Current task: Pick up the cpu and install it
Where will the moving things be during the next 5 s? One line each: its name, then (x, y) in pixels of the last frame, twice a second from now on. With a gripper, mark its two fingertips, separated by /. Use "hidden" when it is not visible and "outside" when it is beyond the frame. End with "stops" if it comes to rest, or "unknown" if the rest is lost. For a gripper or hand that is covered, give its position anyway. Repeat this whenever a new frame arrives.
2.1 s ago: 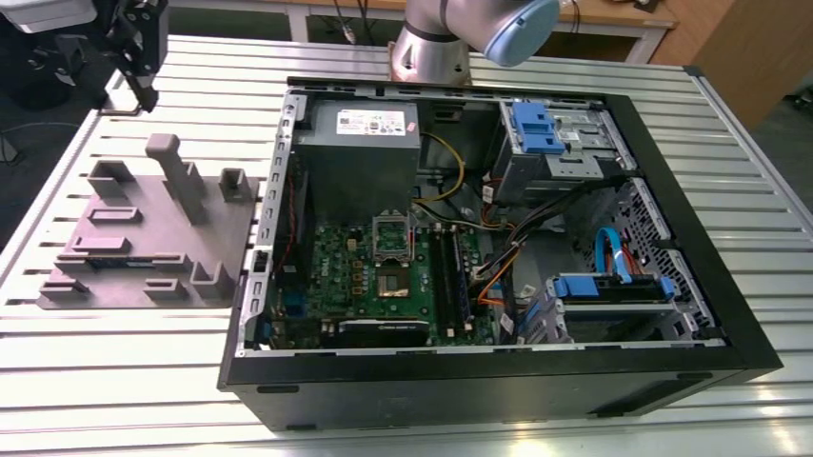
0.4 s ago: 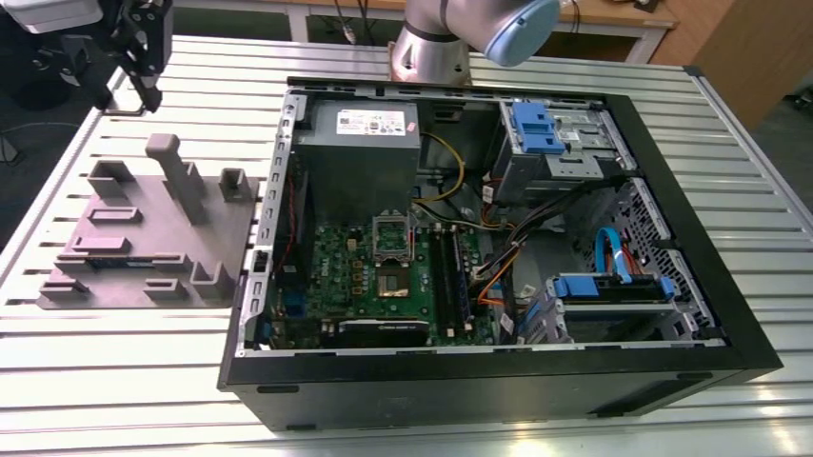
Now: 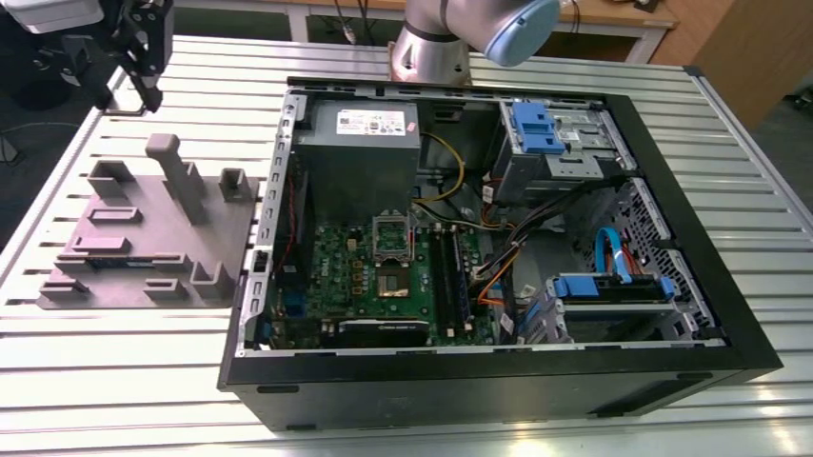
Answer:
square silver CPU: (126, 102) (133, 102) (136, 102) (137, 102) (139, 102) (142, 102) (144, 103) stops
gripper: (156, 111)/(114, 111) (165, 112)/(123, 111) (166, 112)/(125, 111) (167, 112)/(125, 111) (168, 112)/(127, 111) (171, 112)/(130, 111) (173, 112)/(131, 111) stops

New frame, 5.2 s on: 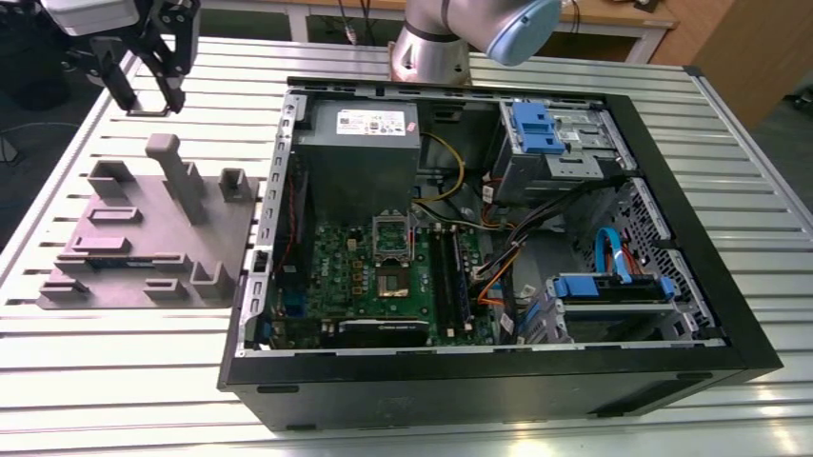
square silver CPU: (149, 103) (150, 103) (152, 103) (154, 103) (157, 103) (159, 103) (162, 103) (164, 103) stops
gripper: (178, 112)/(137, 111) (179, 112)/(138, 111) (181, 112)/(140, 111) (185, 112)/(143, 111) (186, 112)/(144, 111) (188, 112)/(147, 111) (191, 112)/(150, 111) stops

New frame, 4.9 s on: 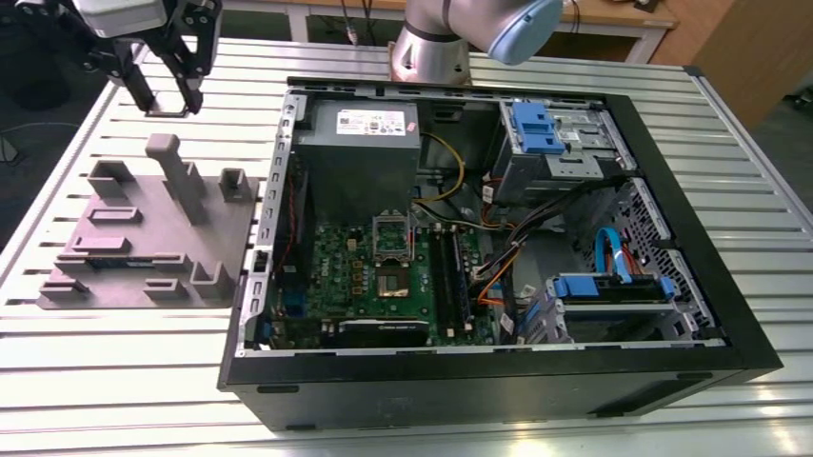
square silver CPU: (168, 104) (172, 104) (175, 104) (179, 104) (183, 104) (186, 104) (187, 104) stops
gripper: (196, 112)/(155, 112) (200, 112)/(158, 112) (203, 112)/(162, 112) (208, 113)/(167, 112) (211, 113)/(170, 112) (213, 113)/(172, 112) (215, 113)/(174, 112) stops

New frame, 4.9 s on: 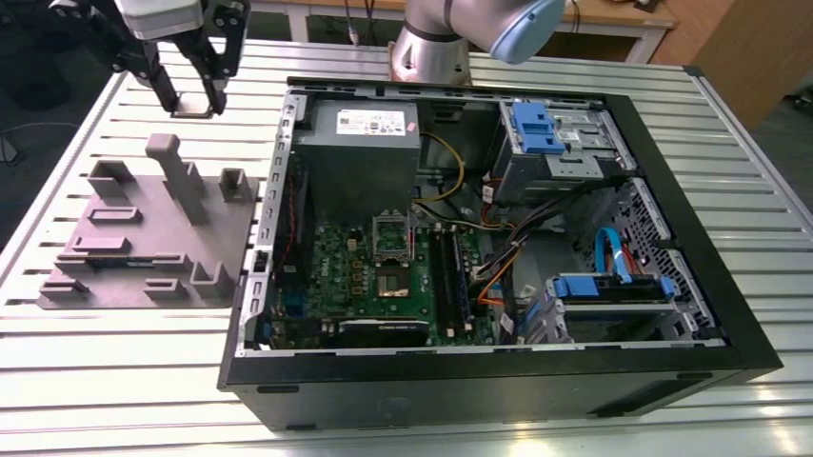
square silver CPU: (193, 105) (196, 105) (198, 105) (201, 105) (203, 105) (206, 105) (209, 105) (212, 105) stops
gripper: (220, 113)/(179, 112) (223, 113)/(182, 112) (225, 113)/(184, 112) (227, 113)/(186, 112) (230, 113)/(189, 112) (233, 113)/(192, 112) (236, 113)/(195, 112) (239, 113)/(199, 112) stops

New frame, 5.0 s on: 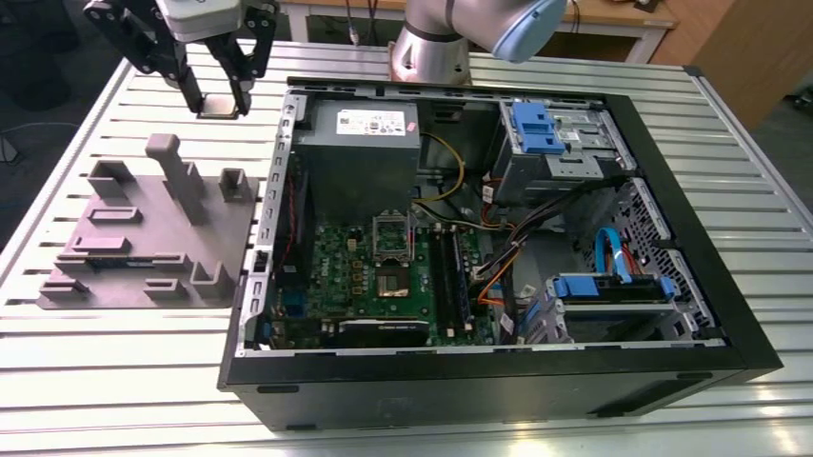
square silver CPU: (218, 107) (221, 107) (225, 107) (230, 107) (233, 107) (236, 107) (239, 107) (242, 107) (246, 107) (249, 107) (253, 107)
gripper: (245, 113)/(204, 113) (246, 113)/(206, 113) (251, 113)/(211, 113) (255, 113)/(215, 113) (259, 114)/(219, 113) (262, 114)/(222, 113) (265, 114)/(225, 113) (269, 114)/(229, 113) (273, 114)/(232, 113) stops

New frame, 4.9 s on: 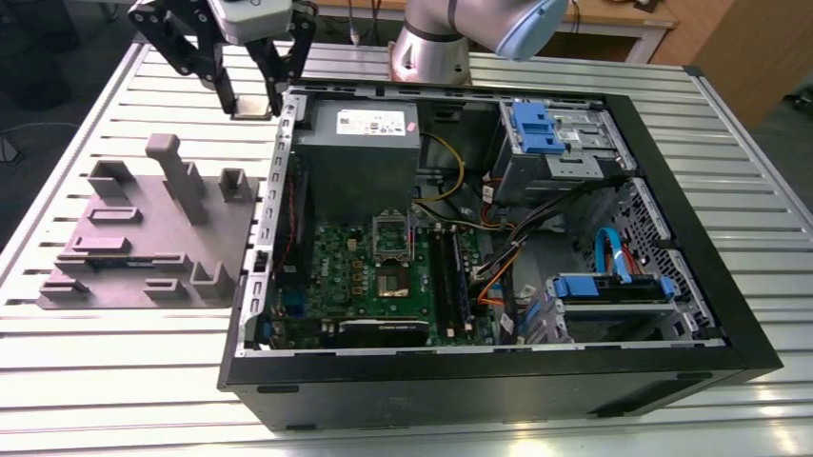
square silver CPU: (252, 107) (257, 109) (262, 111) (267, 113) (277, 114) (295, 115) (314, 116) (329, 116) (342, 116) (352, 116) (359, 118)
gripper: (277, 114)/(237, 113) (278, 115)/(238, 114) (278, 120)/(238, 119) (287, 120)/(246, 120) (302, 121)/(262, 120) (320, 121)/(280, 121) (337, 122)/(297, 121) (351, 122)/(312, 121) (366, 122)/(327, 121) (375, 122)/(336, 122) (382, 122)/(343, 122)

